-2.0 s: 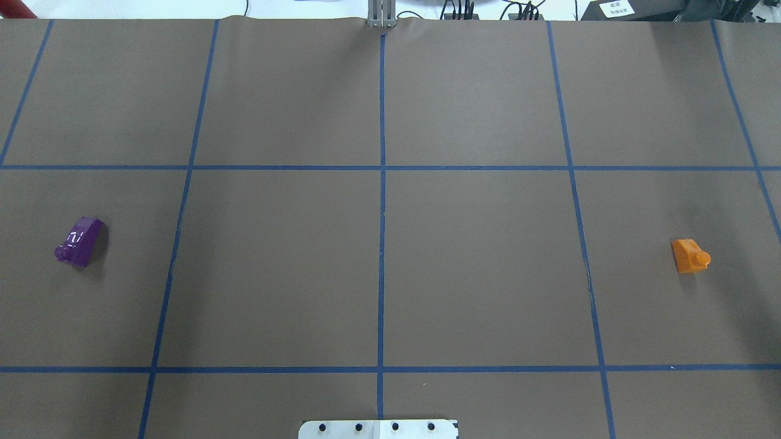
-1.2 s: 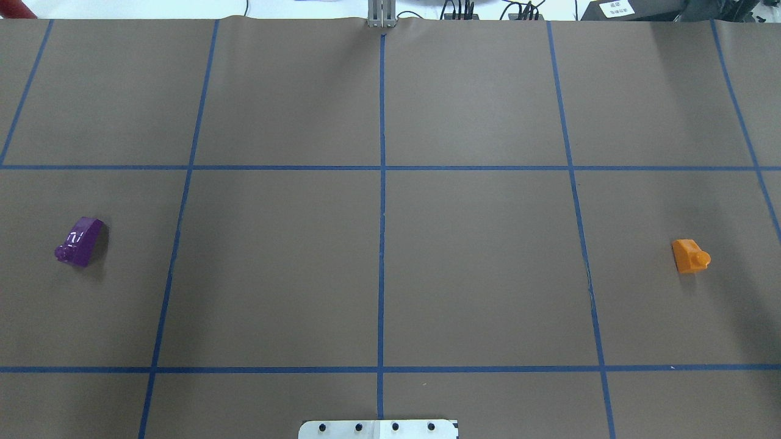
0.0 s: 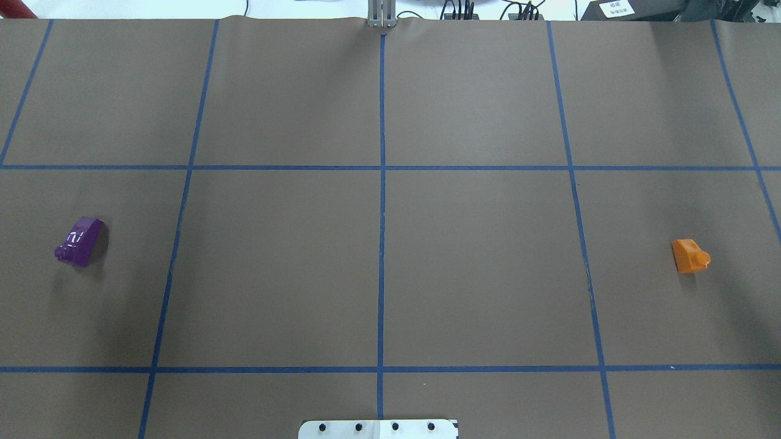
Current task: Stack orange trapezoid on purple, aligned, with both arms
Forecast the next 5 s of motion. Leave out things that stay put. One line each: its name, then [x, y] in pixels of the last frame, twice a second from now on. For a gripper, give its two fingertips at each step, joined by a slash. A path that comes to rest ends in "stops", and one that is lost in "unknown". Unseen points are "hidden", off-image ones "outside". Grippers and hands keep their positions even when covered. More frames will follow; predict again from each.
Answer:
purple trapezoid block: [79, 241] [79, 241] [82, 241] [108, 232] [135, 223] [175, 218] [328, 235] [367, 242] [372, 245] [374, 249] [378, 255]
robot's left gripper: outside/[4, 229] [41, 238]/[82, 246] [58, 240]/[96, 250] [71, 245]/[88, 249] [91, 232]/[107, 236] [187, 225]/[204, 226] [318, 238]/[335, 237] [365, 247]/[382, 246] [367, 250]/[384, 250] [369, 253]/[386, 253] [373, 258]/[390, 259]

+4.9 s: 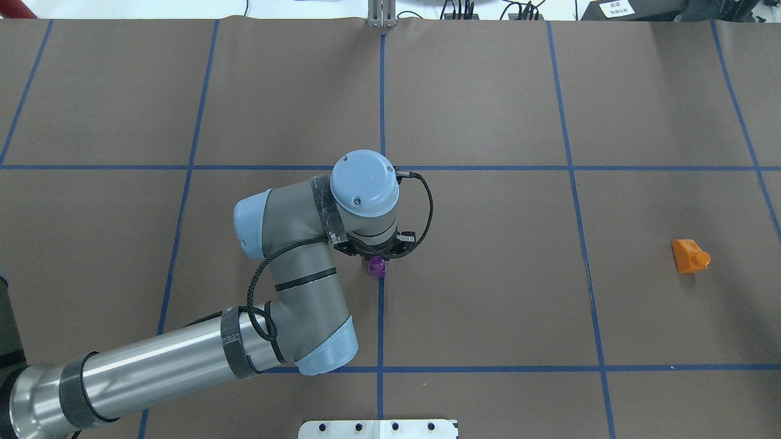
orange trapezoid block: [689, 256] [689, 256] [689, 256] [689, 256] [689, 256] [689, 256] [689, 256] [689, 256] [652, 230] [577, 218] [504, 228]
robot's left gripper: [373, 257]/[390, 258] [374, 262]/[391, 262] [365, 255]/[405, 256] [261, 240]/[311, 250] [89, 201]/[133, 225] [47, 193]/[87, 219] [49, 193]/[89, 218] [49, 193]/[89, 218] [6, 188]/[50, 210] outside outside
robot's right gripper: outside outside outside [751, 223]/outside [711, 245]/[756, 245] [683, 259]/[728, 260] [680, 268]/[714, 269] [679, 266]/[695, 266] [647, 244]/[664, 244] [577, 217]/[595, 219] [476, 231]/[495, 234]

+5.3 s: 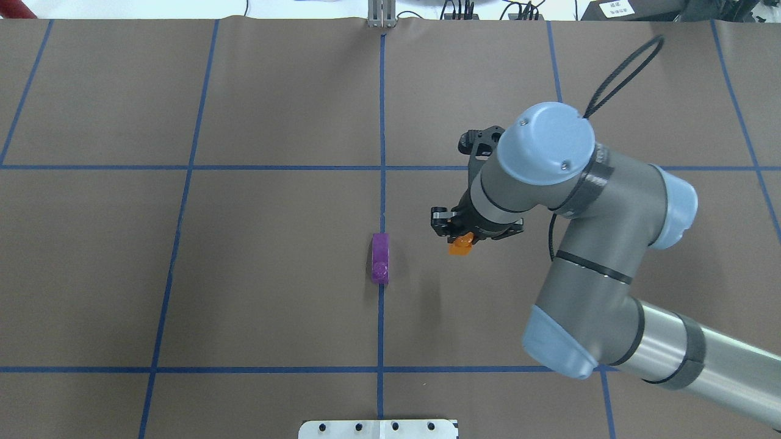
orange trapezoid block: [461, 238] [394, 255] [381, 256] stops
robot's right gripper: [426, 244]/[444, 246] [383, 256]/[401, 257] [373, 255]/[391, 256] stops

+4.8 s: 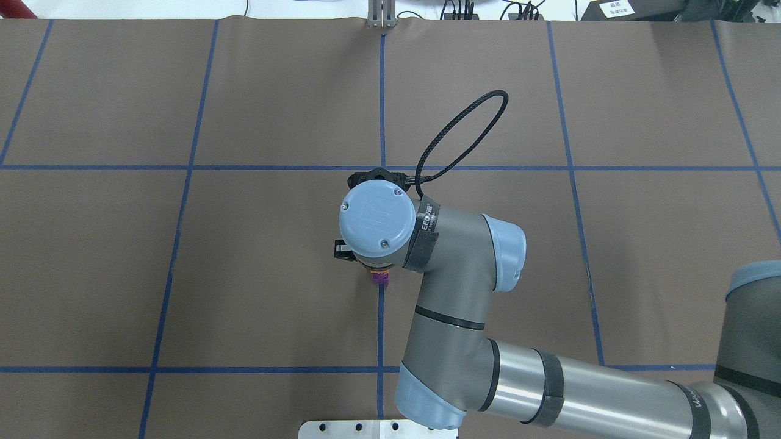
robot's right gripper: [371, 253]/[389, 254] [372, 252]/[390, 253] [372, 251]/[389, 252] [370, 252]/[388, 252] [371, 248]/[389, 249] [370, 253]/[387, 253] [370, 253]/[388, 253] [373, 255]/[390, 256] [372, 257]/[389, 257] [362, 258]/[396, 260] [356, 248]/[405, 252]

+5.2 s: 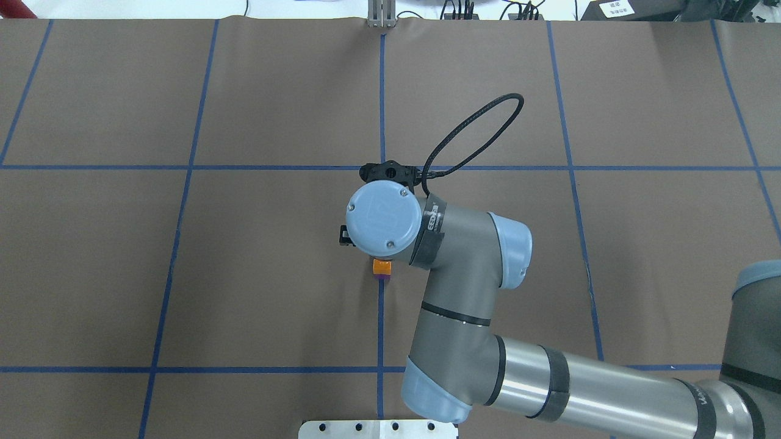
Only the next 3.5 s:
robot's right gripper: [364, 237]/[413, 242] [429, 191]/[481, 198] [592, 151]/[646, 146] outside outside outside outside outside

